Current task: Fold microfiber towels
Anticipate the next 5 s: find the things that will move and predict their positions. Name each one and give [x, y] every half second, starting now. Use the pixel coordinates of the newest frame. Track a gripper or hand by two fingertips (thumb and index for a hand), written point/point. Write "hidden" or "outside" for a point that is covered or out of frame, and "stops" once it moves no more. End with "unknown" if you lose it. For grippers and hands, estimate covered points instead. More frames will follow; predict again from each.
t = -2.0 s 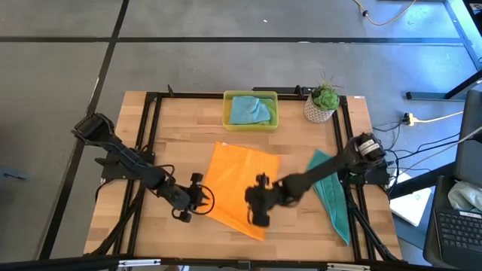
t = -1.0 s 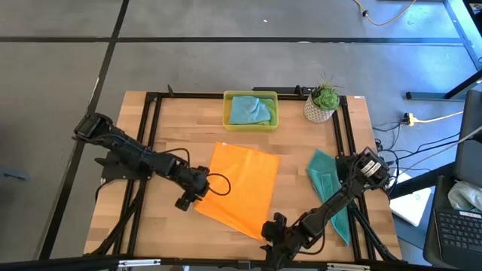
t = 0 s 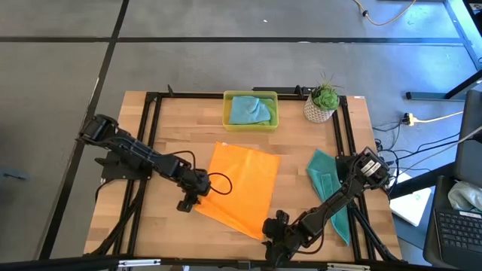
orange microfiber towel: [238, 190] [238, 190] [238, 190] [238, 190] [238, 190] [240, 192] [243, 187] [244, 180] [245, 175] stops
robot's left gripper: [203, 196]/[200, 203] [205, 195]/[203, 202] [205, 195]/[204, 201] [205, 198]/[204, 201] [202, 204]/[202, 204] [202, 206]/[202, 206] [207, 184]/[207, 184] [214, 162]/[214, 162] [215, 152]/[215, 152] [218, 150]/[218, 150] [219, 144]/[219, 144]
robot's right gripper: [263, 244]/[266, 233] [264, 243]/[267, 232] [262, 246]/[264, 234] [260, 249]/[260, 236] [260, 246]/[260, 239] [261, 247]/[261, 246] [272, 221]/[272, 221] [277, 195]/[277, 195] [278, 178]/[278, 177] [282, 175]/[282, 174] [282, 170]/[282, 169]

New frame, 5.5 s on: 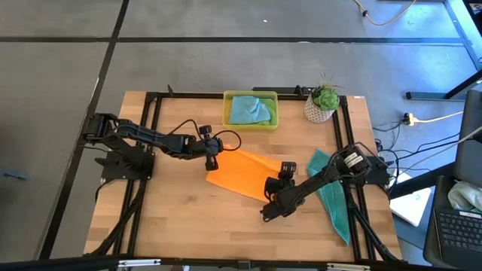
orange microfiber towel: [246, 173] [247, 173] [248, 172] [250, 172] [245, 175] [238, 182] [226, 189] [225, 190] stops
robot's left gripper: [221, 145]/[221, 146] [220, 143]/[221, 146] [221, 154]/[221, 157] [218, 167]/[218, 170] [213, 175]/[214, 178] [207, 186]/[208, 190] [196, 200]/[197, 203] [202, 202]/[203, 206] [206, 192]/[207, 196] [200, 194]/[201, 197] [200, 199]/[202, 202]
robot's right gripper: [283, 171]/[283, 170] [283, 170]/[283, 169] [286, 167]/[287, 165] [289, 171]/[293, 163] [264, 193]/[270, 183] [260, 201]/[263, 193] [264, 200]/[267, 195] [238, 217]/[239, 210] [238, 201]/[240, 195] [241, 185]/[244, 180] [232, 171]/[234, 166]

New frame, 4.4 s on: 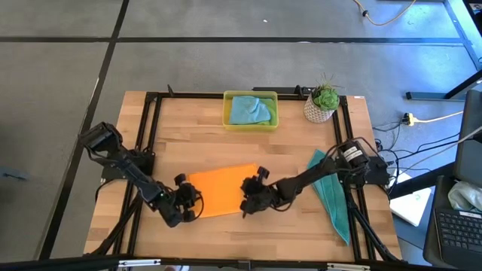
robot's left gripper: [201, 193]/[202, 197] [200, 198]/[202, 201] [203, 206]/[204, 208] [200, 198]/[200, 200] [189, 193]/[189, 195] [188, 194]/[189, 196] [189, 194]/[190, 196] [189, 195]/[190, 197] [193, 204]/[193, 206] [191, 215]/[190, 222] [198, 208]/[197, 218]
robot's right gripper: [241, 188]/[244, 182] [232, 175]/[234, 169] [229, 169]/[230, 163] [220, 218]/[219, 211] [216, 232]/[213, 221] [217, 234]/[214, 223] [211, 227]/[209, 216] [212, 223]/[211, 220] [217, 222]/[217, 221] [219, 215]/[219, 215] [211, 210]/[211, 209]

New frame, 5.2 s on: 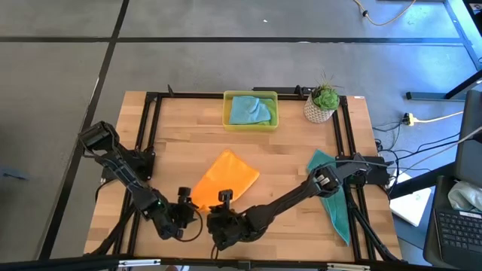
orange microfiber towel: [224, 181] [227, 180] [231, 179] [238, 175] [242, 170] [244, 165] [244, 163] [244, 158] [246, 153] [247, 151] [249, 149]
robot's left gripper: [198, 208]/[197, 219] [197, 202]/[197, 210] [199, 205]/[199, 205] [215, 191]/[215, 191] [223, 170]/[223, 170] [227, 160]/[227, 161] [227, 158]/[227, 158] [227, 150]/[227, 151] [228, 143]/[228, 144] [224, 138]/[224, 139] [230, 151]/[230, 152]
robot's right gripper: [210, 208]/[210, 208] [215, 206]/[215, 206] [228, 199]/[228, 199] [248, 188]/[249, 187] [255, 176]/[256, 176] [257, 170]/[257, 170] [258, 160]/[259, 159] [259, 151]/[259, 150] [260, 145]/[261, 145] [262, 141]/[262, 141] [261, 140]/[263, 137]

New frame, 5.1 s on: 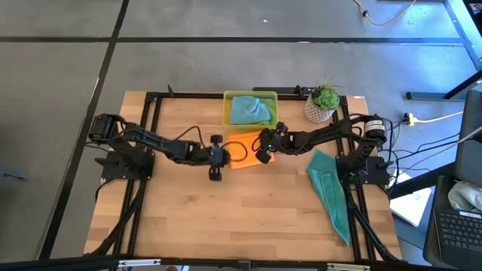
orange microfiber towel: [249, 149] [249, 149] [249, 149] [249, 149] [246, 150] [243, 128] [245, 111] [247, 110] [250, 109] [248, 107] [246, 106]
robot's left gripper: [231, 156]/[230, 157] [220, 172]/[220, 173] [209, 186]/[209, 188] [205, 194]/[205, 195] [204, 195]/[204, 197] [204, 196]/[204, 197] [203, 192]/[203, 194] [219, 155]/[221, 160] [237, 116]/[238, 125] [235, 96]/[238, 104] [232, 88]/[234, 96]
robot's right gripper: [261, 141]/[264, 136] [254, 160]/[258, 148] [256, 167]/[257, 156] [250, 162]/[250, 155] [246, 160]/[246, 159] [243, 125]/[243, 124] [253, 86]/[253, 86] [255, 96]/[255, 96] [254, 100]/[254, 100] [246, 101]/[246, 100] [246, 99]/[246, 99]

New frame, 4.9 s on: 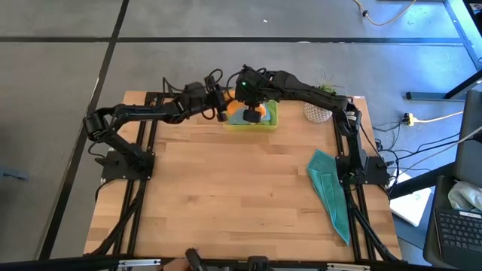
orange microfiber towel: [246, 106] [247, 106] [245, 106] [244, 97] [244, 91] [246, 102] [246, 107] stops
hand on the left: [197, 268]/[190, 260] [203, 267]/[192, 259] [206, 267]/[196, 257] [206, 259]/[197, 247] [204, 255]/[196, 243] [203, 261]/[194, 252] [202, 265]/[192, 259] [200, 269]/[189, 265] outside outside outside
hand on the right: outside outside [261, 269]/[285, 264] [266, 267]/[293, 259] [269, 265]/[295, 256] [272, 268]/[297, 261] [275, 269]/[300, 263] [277, 269]/[302, 265] [252, 263]/[274, 252] [251, 256]/[275, 244] [253, 263]/[278, 252]
robot's left gripper: [233, 89]/[236, 98] [234, 92]/[234, 94] [234, 94]/[234, 94] [233, 87]/[233, 87] [231, 93]/[231, 93] [230, 104]/[230, 105] [229, 115]/[229, 119] [229, 113]/[228, 118] [214, 97]/[215, 101] [213, 104]/[214, 109] [212, 105]/[213, 110]
robot's right gripper: [245, 100]/[246, 99] [249, 97]/[249, 97] [257, 114]/[258, 107] [268, 86]/[268, 85] [267, 93]/[268, 92] [266, 117]/[266, 115] [266, 122]/[267, 116] [277, 108]/[278, 103] [247, 111]/[247, 109] [252, 105]/[253, 103] [247, 103]/[247, 101]

